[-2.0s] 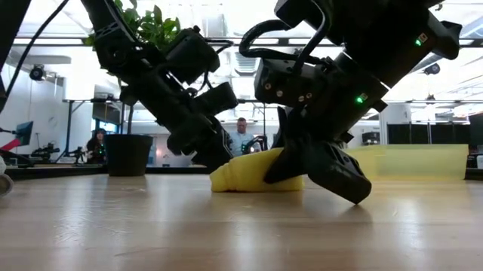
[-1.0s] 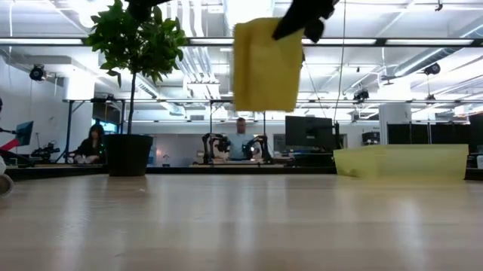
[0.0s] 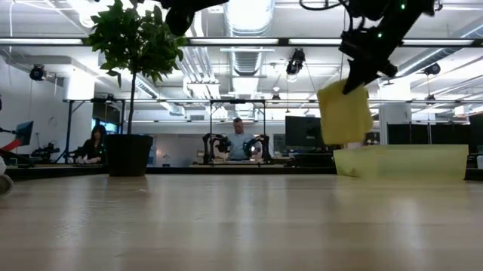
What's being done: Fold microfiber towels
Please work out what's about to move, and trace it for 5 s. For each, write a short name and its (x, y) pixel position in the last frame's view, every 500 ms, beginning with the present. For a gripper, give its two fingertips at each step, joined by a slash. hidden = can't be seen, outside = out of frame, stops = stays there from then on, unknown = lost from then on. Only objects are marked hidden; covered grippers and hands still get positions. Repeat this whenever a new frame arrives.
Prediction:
yellow microfiber towel: (344, 113) (324, 127) (326, 144) (340, 144) (354, 144) (368, 151) (380, 156) (385, 159) hidden hidden hidden
robot's right gripper: (344, 94)/(345, 94) (332, 108)/(332, 109) (335, 123)/(336, 124) (358, 127)/(358, 127) (373, 143)/(374, 143) (377, 147)/(378, 147) (390, 148)/(391, 148) (386, 148)/(396, 147) (379, 115)/(392, 115) (389, 134)/(389, 134) (398, 153)/(398, 153)

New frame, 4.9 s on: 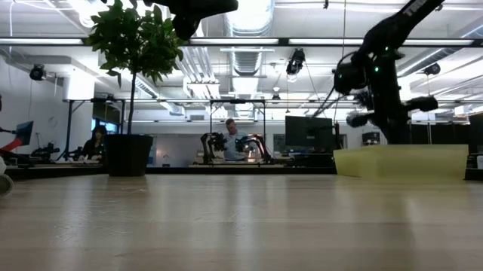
yellow plastic bin: (402, 162) (402, 162) (402, 162) (402, 162) (402, 162) (398, 162) (390, 163) (340, 163) (340, 163) (340, 163) (324, 161)
robot's right gripper: (394, 147)/(394, 147) (397, 145)/(397, 145) (402, 150)/(402, 149) (396, 159)/(396, 159) (384, 112)/(384, 112) (373, 143)/(373, 143) (343, 160)/(343, 160) (309, 147)/(309, 147) (300, 139)/(307, 140) (298, 155)/(306, 156) (286, 152)/(286, 152)

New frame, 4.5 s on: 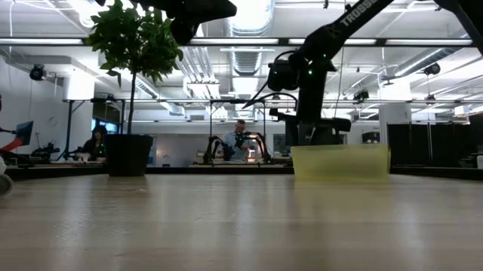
yellow plastic bin: (340, 163) (324, 161) (307, 160) (297, 161) stops
robot's right gripper: (298, 155)/(306, 156) (286, 152)/(286, 152) (262, 153)/(262, 154) (253, 148)/(253, 148) (247, 143)/(255, 146) (267, 76)/(275, 80) outside/(398, 4) outside outside outside (419, 34)/(419, 34)

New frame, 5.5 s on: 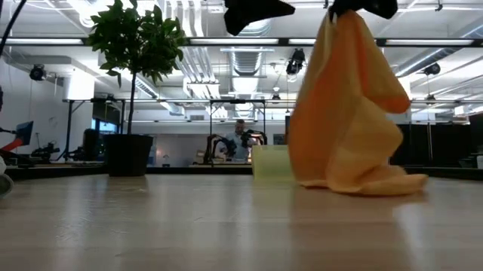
orange microfiber towel: (347, 117) (326, 113) (307, 108) (295, 102) (287, 101) (273, 104) (267, 102) (270, 97) (282, 92) (302, 89) (347, 98)
robot's left gripper: outside (289, 5)/outside (287, 6)/outside (272, 14)/(277, 9) (271, 1)/(271, 1) outside outside outside outside outside outside
robot's right gripper: (330, 22)/(330, 22) (309, 17)/(309, 17) (284, 13)/(284, 13) (286, 7)/(286, 7) (294, 19)/(294, 19) (282, 40)/(284, 42) (302, 89)/(303, 89) (315, 57)/(315, 57) (348, 8)/(348, 8) outside outside

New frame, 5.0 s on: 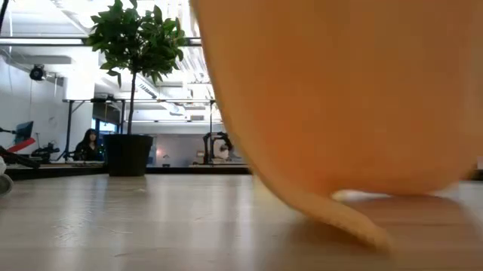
orange microfiber towel: (347, 98) (260, 139) (317, 151) (318, 171) (320, 191) (317, 200) (312, 204) (311, 208) stops
robot's left gripper: outside outside outside (236, 105)/(236, 105) (237, 127)/(237, 127) (244, 130)/(244, 130) (232, 122)/(238, 121) (201, 52)/(184, 27) (181, 24)/outside (229, 146)/(183, 140) (174, 209)/(128, 223)
robot's right gripper: outside outside (454, 27)/(454, 27) (399, 105)/(398, 105) (381, 128)/(381, 128) (376, 136)/(376, 136) (367, 126)/(371, 129) (445, 69)/(431, 82) outside outside outside

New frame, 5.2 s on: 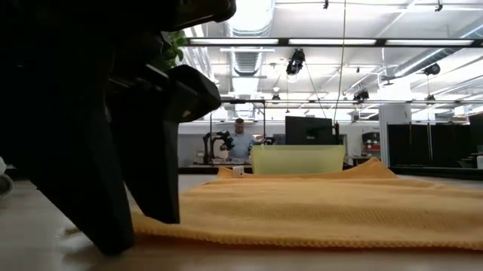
orange microfiber towel: (311, 208) (315, 209) (245, 123) (311, 132) (313, 154) (313, 170) (320, 174) (327, 177) (332, 180) (330, 185) (328, 190)
robot's left gripper: (168, 212)/(135, 223) (153, 215)/(149, 216) outside (204, 12)/(204, 12) (218, 61)/(218, 61) (228, 86)/(228, 86) (230, 119)/(230, 119) (225, 137)/(225, 137) (227, 145)/(227, 145) (228, 149)/(228, 151) (236, 119)/(237, 121)
robot's right gripper: outside outside outside outside outside (470, 124)/(469, 124) (430, 134)/(430, 134) (413, 142)/(412, 142) (419, 149)/(419, 149) (415, 153)/(414, 153) (380, 105)/(380, 111)

